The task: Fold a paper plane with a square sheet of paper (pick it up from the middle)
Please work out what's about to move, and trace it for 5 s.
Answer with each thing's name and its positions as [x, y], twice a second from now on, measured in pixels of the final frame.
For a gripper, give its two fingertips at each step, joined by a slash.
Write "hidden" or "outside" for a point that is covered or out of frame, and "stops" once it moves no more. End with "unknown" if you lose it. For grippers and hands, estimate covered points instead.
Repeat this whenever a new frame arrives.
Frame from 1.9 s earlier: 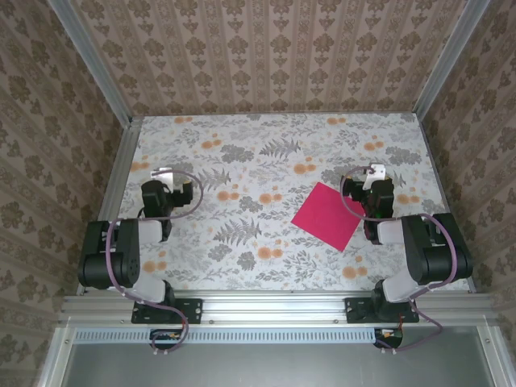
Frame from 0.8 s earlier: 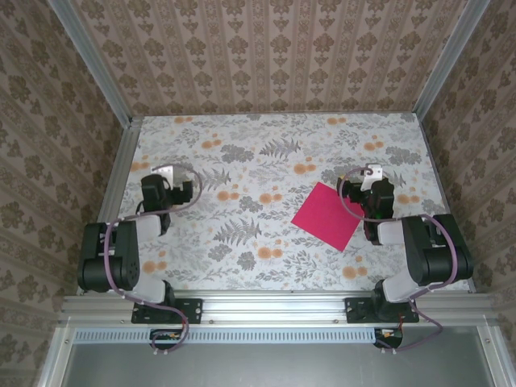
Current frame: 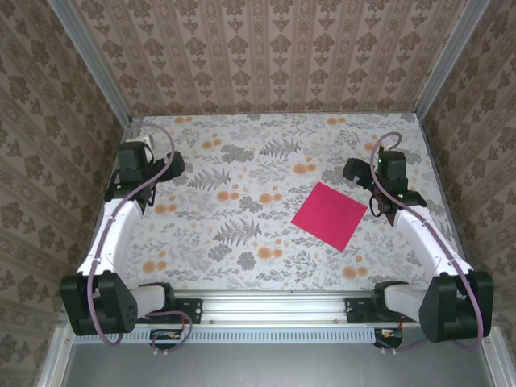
red square paper sheet: [330, 215] [330, 215] [325, 216] [305, 220] [304, 221] [304, 221] [304, 221] [303, 221] [301, 220] [285, 215] [267, 210]
robot's left gripper: [148, 167]/[176, 158] [152, 171]/[179, 162] [152, 170]/[180, 161] [153, 170]/[180, 161] [155, 171]/[183, 162] [156, 172]/[183, 163] [156, 172]/[183, 163] [157, 172]/[184, 164] [159, 173]/[186, 165] [193, 183]/[216, 177] [228, 196]/[242, 192]
robot's right gripper: [352, 165]/[378, 176] [327, 202]/[351, 216] [309, 204]/[336, 212] [279, 221]/[304, 217] [286, 212]/[315, 212] [289, 213]/[317, 215] [288, 218]/[315, 221] [288, 218]/[313, 221] [292, 218]/[309, 220] [264, 206]/[270, 208] [266, 206]/[272, 209]

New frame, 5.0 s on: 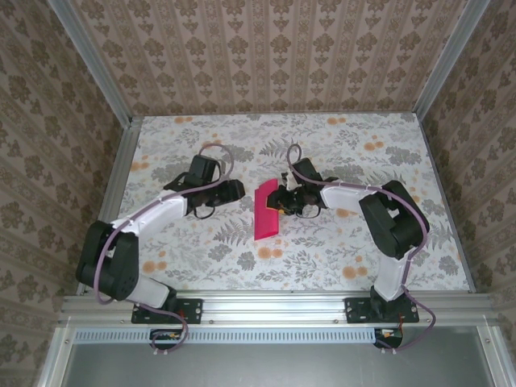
robot's left gripper: [227, 196]/[241, 191] [237, 202]/[250, 197] [240, 201]/[250, 198] [242, 203]/[252, 199] [246, 204]/[254, 201] [252, 205]/[257, 202] [257, 205]/[259, 204] [259, 207]/[260, 207] stops
robot's right gripper: [266, 206]/[271, 209] [272, 213]/[278, 216] [271, 213]/[279, 216] [270, 213]/[280, 216] [269, 214]/[280, 217] [269, 214]/[280, 217] [269, 215]/[280, 217] [269, 216]/[280, 218] [269, 215]/[280, 218] [277, 211]/[291, 214] [272, 210]/[279, 212]

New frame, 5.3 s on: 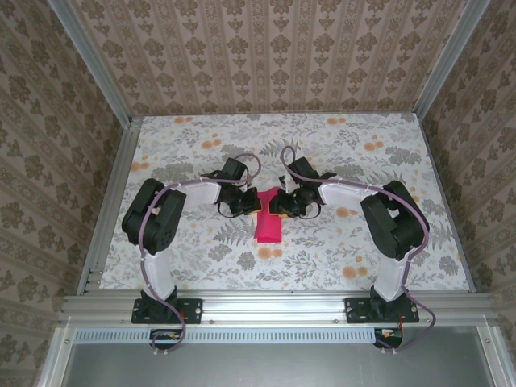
robot's right gripper: [270, 212]/[275, 214] [272, 216]/[279, 217] [269, 211]/[275, 213] [271, 217]/[277, 219] [271, 219]/[277, 221] [275, 231]/[280, 233] [273, 236]/[276, 236] [277, 239]/[279, 240] [272, 209]/[274, 210] [277, 207]/[280, 208] [275, 197]/[277, 198]

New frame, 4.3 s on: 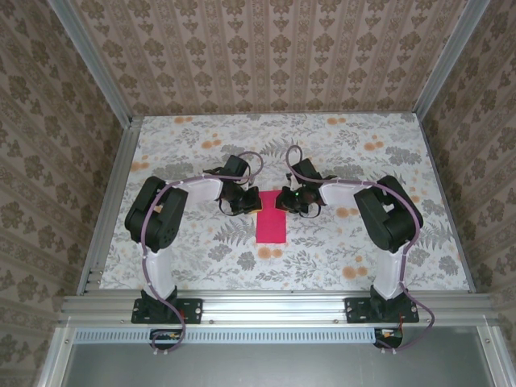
robot's left gripper: [259, 210]/[259, 210] [259, 210]/[259, 210] [259, 210]/[259, 210] [258, 210]/[258, 210] [258, 210]/[258, 210] [250, 214]/[250, 214] [252, 211]/[252, 211] [269, 192]/[270, 191] [268, 197]/[268, 197] stops
robot's right gripper: [277, 207]/[279, 208] [275, 200]/[277, 201] [276, 196]/[278, 197] [278, 192]/[281, 193] [280, 188]/[283, 189] [271, 214]/[273, 215] [271, 220]/[273, 221] [271, 218]/[273, 219] [271, 219]/[273, 220] [274, 229]/[276, 230] [281, 241]/[283, 241]

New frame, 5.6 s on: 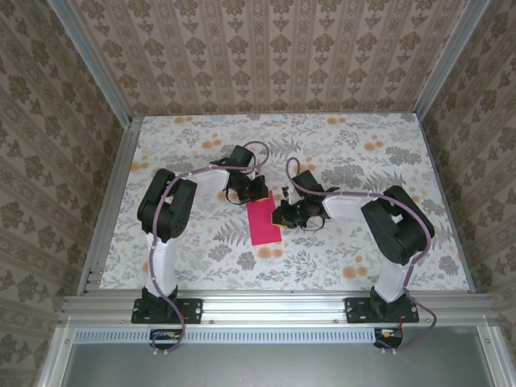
robot's left gripper: [266, 198]/[267, 198] [275, 201]/[276, 200] [274, 204]/[275, 203] [272, 198]/[272, 198] [273, 197]/[273, 196] [274, 192]/[275, 192] [267, 181]/[268, 181] [279, 192]/[280, 191] [281, 191]/[281, 191] [284, 194]/[284, 194] [283, 195]/[283, 195]
robot's right gripper: [272, 223]/[274, 224] [274, 226]/[275, 226] [275, 226]/[276, 227] [275, 228]/[276, 228] [276, 228]/[277, 229] [277, 229]/[278, 229] [277, 232]/[279, 232] [277, 225]/[280, 227] [284, 217]/[286, 218] [281, 213]/[282, 214] [280, 214]/[281, 215]

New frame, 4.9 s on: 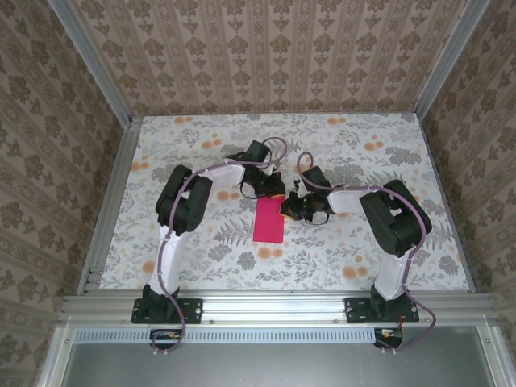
robot's left gripper: [283, 195]/[283, 195] [283, 195]/[283, 195] [283, 195]/[283, 195] [283, 194]/[283, 194] [262, 180]/[274, 174] [236, 205]/[250, 196] [249, 223]/[265, 216] [253, 231]/[271, 224] [255, 238]/[272, 231] [258, 235]/[275, 228] [262, 222]/[277, 216]
robot's right gripper: [280, 213]/[281, 214] [281, 223]/[282, 224] [280, 237]/[281, 237] [283, 248]/[285, 248] [282, 216]/[290, 218] [272, 202]/[280, 204] [276, 202]/[284, 204] stops

